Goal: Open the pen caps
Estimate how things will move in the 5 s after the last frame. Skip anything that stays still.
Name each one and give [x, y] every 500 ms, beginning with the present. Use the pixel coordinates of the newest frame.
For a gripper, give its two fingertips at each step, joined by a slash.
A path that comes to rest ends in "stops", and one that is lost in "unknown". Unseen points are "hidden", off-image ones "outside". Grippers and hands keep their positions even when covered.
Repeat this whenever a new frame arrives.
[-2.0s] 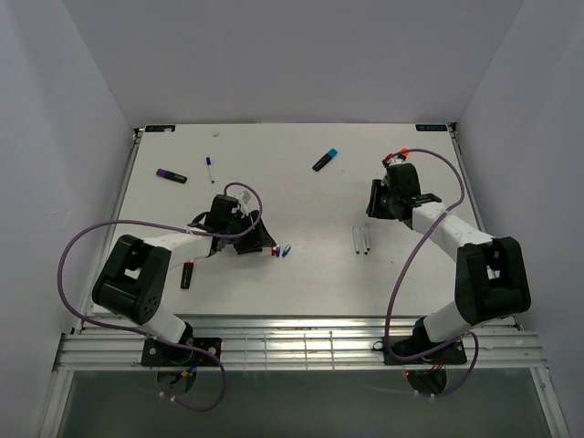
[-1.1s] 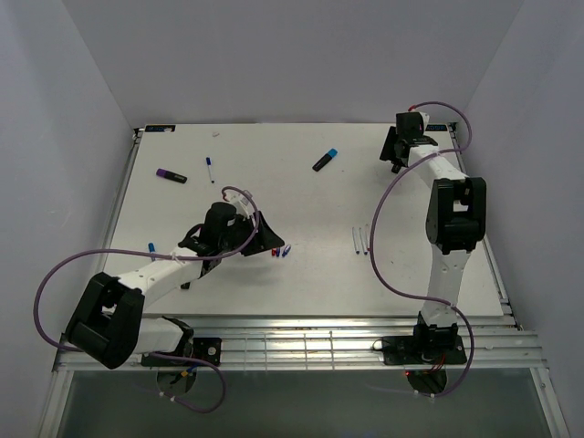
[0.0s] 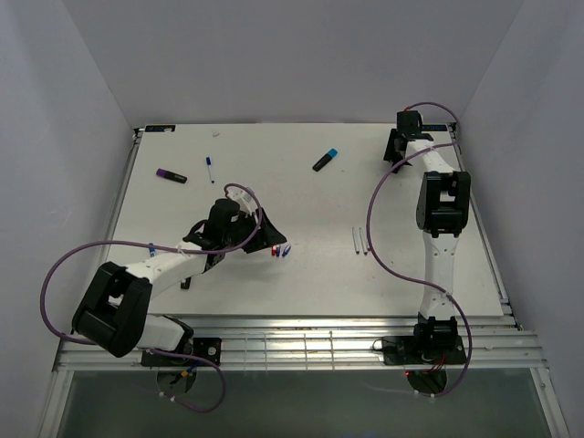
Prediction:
black highlighter with orange tip: [399, 163] [391, 169] [347, 205] [321, 255] [308, 268] [304, 271] [303, 271] [300, 271] [299, 272] [298, 270] [299, 264]
orange highlighter cap: hidden hidden [341, 189] [310, 239] [298, 253] [294, 256] [293, 256] [291, 257] [291, 257] [290, 255] hidden
robot's left gripper: [273, 243]/[286, 239] [269, 245]/[282, 240] [270, 248]/[283, 243] [284, 251]/[295, 244] [288, 254]/[299, 246] [288, 255]/[299, 248] [291, 255]/[299, 250] [292, 256]/[297, 253] [293, 255]/[297, 253] [292, 255]/[295, 253] [299, 240]/[303, 237]
robot's right gripper: [392, 161]/[403, 164] [391, 170]/[397, 171] [343, 203]/[349, 202] [313, 256]/[319, 254] [303, 266]/[309, 263] [298, 270]/[304, 267] [297, 270]/[303, 267] [293, 269]/[299, 266] [291, 270]/[301, 265] [291, 270]/[297, 267] [303, 254]/[310, 251]

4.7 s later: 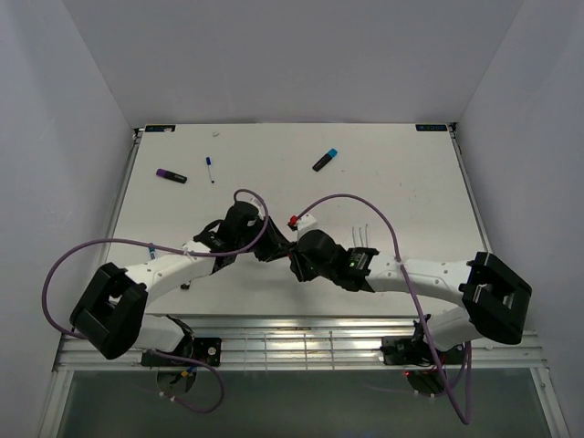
black highlighter with orange tip: [297, 266] [300, 261] [307, 254] [345, 243] [380, 234] stops
orange highlighter cap: [290, 252] hidden [286, 235] [274, 243] [263, 251] [265, 253] [269, 250] stops
robot's left gripper: [292, 252]/[296, 249] [300, 241]/[303, 238] [286, 233]/[289, 231] [270, 238]/[273, 235] [261, 251]/[265, 248] [263, 254]/[267, 252] [265, 251]/[272, 246] [263, 253]/[275, 245] [257, 254]/[271, 247] [251, 244]/[265, 239] [252, 249]/[266, 243]
robot's right gripper: [293, 267]/[300, 263] [302, 255]/[310, 252] [298, 258]/[303, 255] [328, 252]/[336, 250] [375, 231]/[382, 232] [378, 239]/[386, 240] [378, 241]/[386, 241] [376, 236]/[384, 237] [373, 233]/[386, 234] [352, 190]/[376, 194] [320, 171]/[343, 178]

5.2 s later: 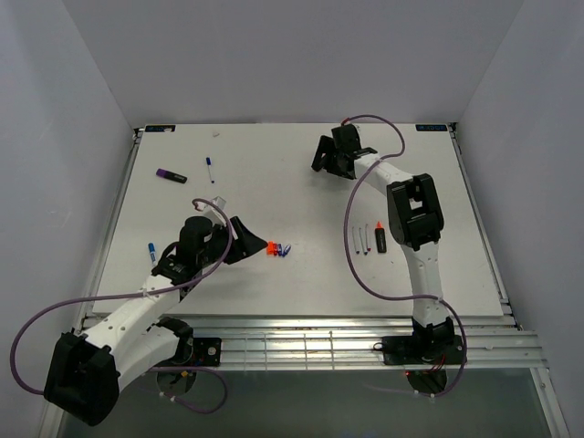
black highlighter with blue tip: [323, 162] [323, 162] [323, 162] [329, 165] [337, 200] [328, 244] [315, 249] [309, 252] stops
light blue highlighter cap: hidden hidden hidden hidden [333, 193] [321, 229] [306, 234] [300, 239] stops
robot's left gripper: [253, 248]/[266, 243] [253, 244]/[266, 239] [254, 244]/[267, 239] [250, 247]/[263, 242] [248, 250]/[261, 244] [268, 246]/[280, 237] [289, 246]/[301, 237] [296, 242]/[307, 233] [300, 238]/[305, 234] stops
robot's right gripper: [315, 167]/[338, 174] [309, 161]/[329, 164] [318, 163]/[333, 164] [327, 166]/[333, 166] [337, 201]/[344, 200] [322, 246]/[328, 244] [310, 249]/[315, 246] [303, 252]/[308, 249] [302, 252]/[307, 249] [300, 253]/[309, 248] [299, 254]/[302, 252]

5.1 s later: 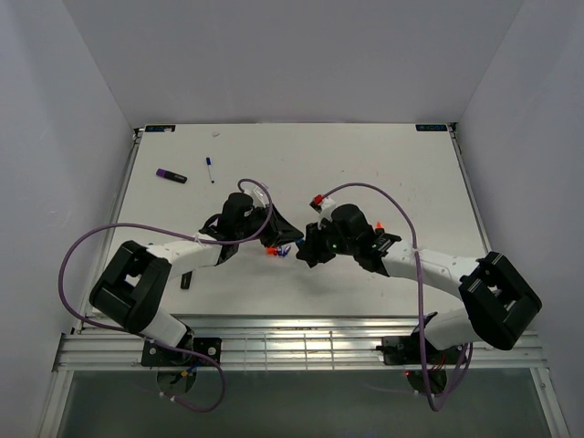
black highlighter with blue tip: [306, 253] [296, 247] [312, 246] [335, 243] [393, 236] [400, 238] [397, 235] [395, 232] [394, 233] [393, 235] hidden
light blue highlighter cap: [298, 240] [291, 231] [272, 226] [256, 226] [256, 249] [260, 249] stops
robot's left gripper: [301, 237]/[303, 235] [291, 225]/[293, 222] [268, 207]/[269, 205] [256, 224]/[259, 222] [256, 249]/[258, 247] [259, 252]/[262, 249] [258, 252]/[267, 245] [256, 257]/[267, 249] [252, 252]/[264, 243] [242, 215]/[257, 206] [217, 173]/[232, 165]
robot's right gripper: [298, 254]/[303, 252] [294, 243]/[301, 240] [296, 264]/[300, 261] [328, 238]/[334, 237] [387, 235]/[395, 236] [398, 242]/[405, 244] [394, 239]/[402, 240] [390, 234]/[397, 235] [386, 234]/[398, 236] [381, 227]/[397, 229] [355, 230]/[370, 229]

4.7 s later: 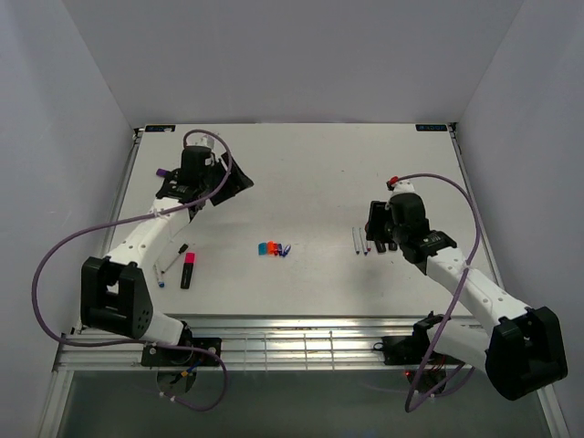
thin white pen: hidden hidden [211, 172] [211, 172] [211, 172] [218, 175] [246, 187] [278, 213] [287, 222] [290, 224] [292, 226]
robot's left gripper: [234, 193]/[251, 183] [199, 170]/[214, 162] [199, 172]/[211, 167] [204, 174]/[213, 171] [208, 174]/[211, 173] [210, 179]/[212, 178] [248, 186]/[249, 186] [283, 216]/[284, 216] [289, 224]/[290, 224] stops
robot's right gripper: [367, 227]/[384, 227] [351, 234]/[365, 232] [349, 237]/[364, 234] [349, 238]/[363, 235] [348, 239]/[363, 236] [350, 239]/[364, 236] [342, 243]/[356, 239] [315, 228]/[321, 228] [301, 219]/[305, 220] [294, 221]/[298, 221] [291, 219]/[294, 220]

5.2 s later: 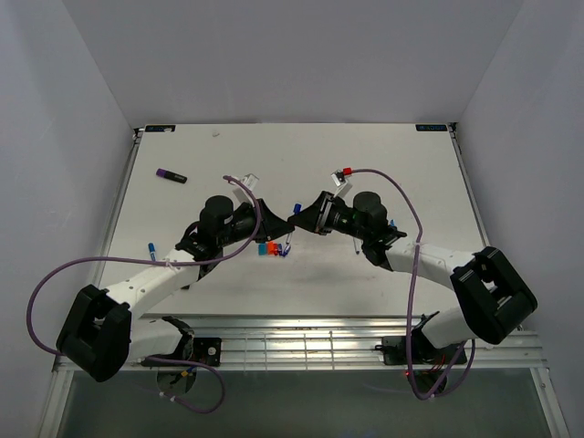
thin white pen: [292, 226] [298, 231] [298, 241] [295, 247] [294, 247] [294, 245] [296, 247] [304, 257] [313, 253] [331, 249] [342, 249]
small dark blue pen cap: [297, 209] [299, 213] [297, 224] [293, 230] [292, 231] [291, 230] [285, 222] [270, 201] [261, 214] [254, 242] [252, 253]
robot's left gripper: [293, 227]/[294, 227] [284, 227]/[295, 227] [283, 223]/[295, 223] [286, 226]/[296, 226] [294, 227]/[295, 227] [292, 224]/[294, 224] [286, 219]/[288, 219] [279, 204]/[281, 204] [262, 201]/[263, 201] [252, 240]/[254, 239] [251, 249]/[253, 248]
robot's right gripper: [288, 219]/[290, 219] [293, 223]/[293, 223] [293, 235]/[293, 235] [288, 241]/[288, 241] [286, 241]/[287, 241] [287, 244]/[288, 243] [288, 237]/[288, 236] [296, 239]/[296, 239] [305, 252]/[306, 252] [328, 245]/[329, 245] [339, 246]/[339, 246]

